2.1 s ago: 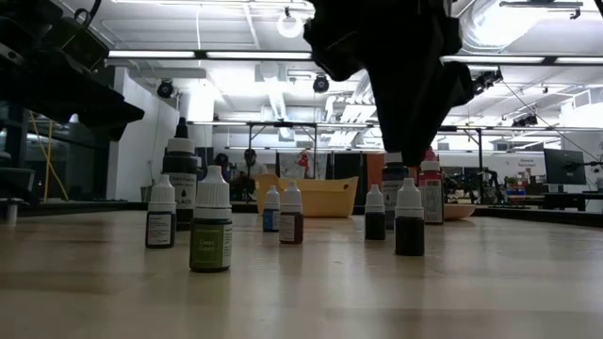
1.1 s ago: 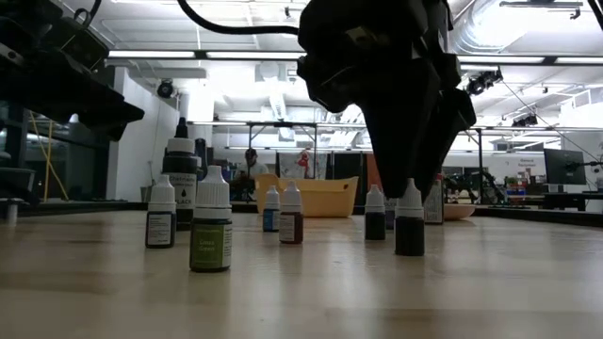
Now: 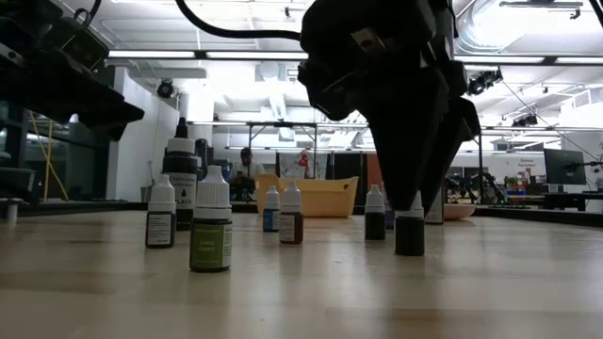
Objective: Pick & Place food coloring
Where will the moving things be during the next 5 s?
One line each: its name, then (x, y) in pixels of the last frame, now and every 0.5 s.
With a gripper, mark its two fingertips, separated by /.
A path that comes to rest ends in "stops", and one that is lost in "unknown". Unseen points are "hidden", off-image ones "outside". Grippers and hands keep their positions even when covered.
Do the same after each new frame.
small black bottle with white cap: (409, 218) (409, 218) (406, 204) (341, 94) (282, 1) (291, 18) (314, 75) (307, 131) (312, 164) (319, 173) (321, 175)
robot's right gripper: (403, 211)/(418, 217) (399, 213)/(414, 218) (410, 214)/(416, 216) (341, 81)/(348, 89) outside (293, 15)/(295, 18) (319, 70)/(320, 71) (306, 127)/(308, 127) (313, 168)/(316, 168) (316, 170)/(319, 171) (320, 173)/(322, 174)

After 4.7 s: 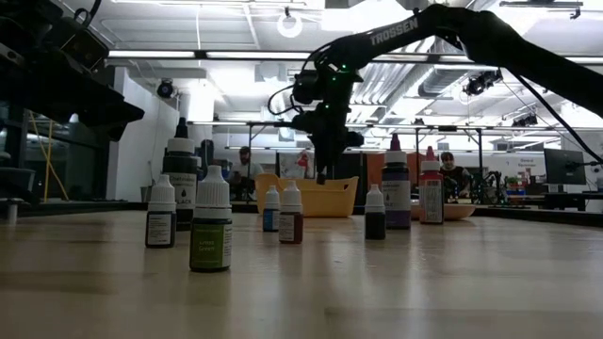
robot's right gripper: (320, 172)/(323, 173) (320, 175)/(321, 176) (320, 185)/(320, 185) (323, 194)/(324, 194) (324, 194)/(326, 194) (324, 194)/(325, 194) (316, 174)/(318, 174) (307, 91)/(308, 97) (353, 32)/(349, 43) (439, 50)/(428, 61) (455, 122)/(445, 133)

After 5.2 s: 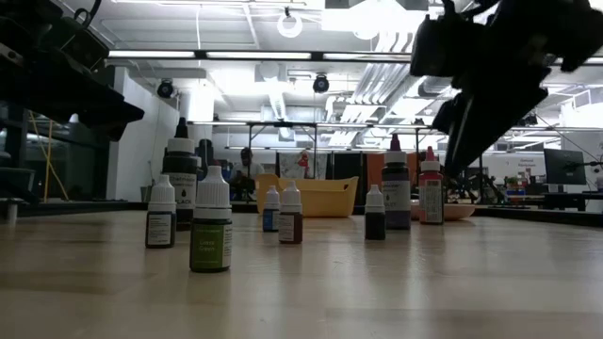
small dark bottle with white cap: (375, 214) (375, 214) (375, 214) (374, 214) (373, 214) (372, 214) (371, 214) (370, 214) (339, 150) (313, 90) (307, 43)
robot's right gripper: (456, 170)/(448, 176) (393, 201)/(390, 203) (388, 200)/(384, 202) (388, 200)/(381, 202) (382, 196)/(376, 198) (376, 203)/(370, 205) (371, 210)/(366, 211) (369, 209)/(366, 210) (340, 176)/(339, 178) (304, 72)/(305, 75) (302, 24)/(303, 26)

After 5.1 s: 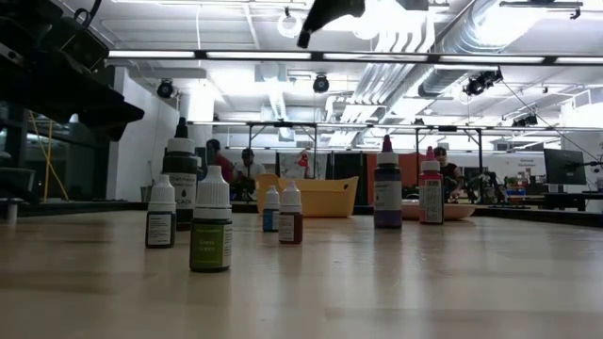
small dark bottle with white cap: (305, 33) (308, 81) (311, 130) (313, 169) (311, 173) (309, 176) (308, 179) hidden hidden hidden hidden
robot's right gripper: (305, 31)/(307, 32) (305, 99)/(307, 100) (300, 151)/(303, 152) (312, 168)/(315, 169) (320, 175)/(322, 175) (311, 171)/(312, 171) (306, 182)/(308, 182) (312, 190)/(314, 191) stops

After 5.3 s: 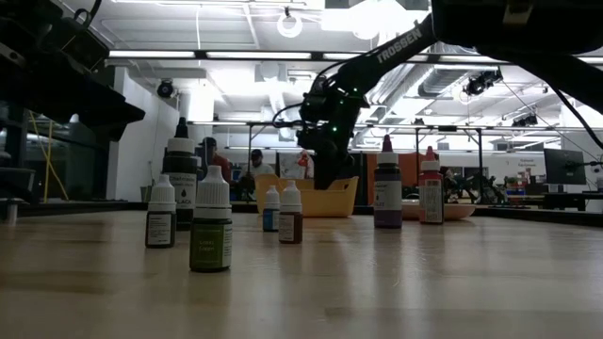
robot's right gripper: (316, 192)/(319, 192) (315, 191)/(317, 192) (314, 191)/(317, 192) (315, 191)/(319, 193) (302, 168)/(305, 170) (297, 97)/(298, 101) (304, 31)/(302, 42) (329, 69)/(320, 82) (309, 161)/(301, 167) (282, 188)/(275, 189) (274, 199)/(268, 199)

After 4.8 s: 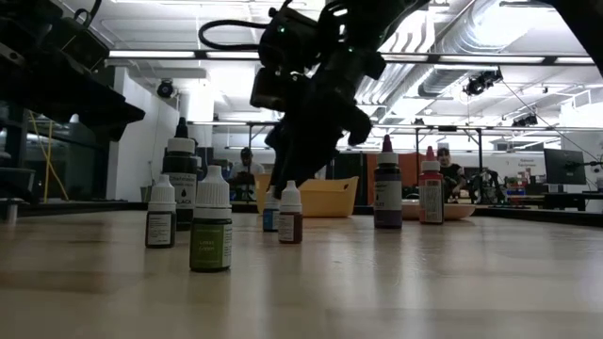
small blue bottle with white cap: (272, 210) (272, 210) (272, 210) (272, 210) (272, 210) (261, 187) (265, 148) (274, 108) (285, 87) (301, 140) (308, 162)
robot's right gripper: (277, 198)/(270, 199) (275, 199)/(268, 199) (273, 200)/(266, 201) (271, 200)/(266, 200) (273, 201)/(270, 202) (262, 186)/(260, 186) (261, 108)/(260, 110) (262, 46)/(263, 49) (288, 83)/(291, 85) (301, 139)/(305, 140) (309, 161)/(312, 162)

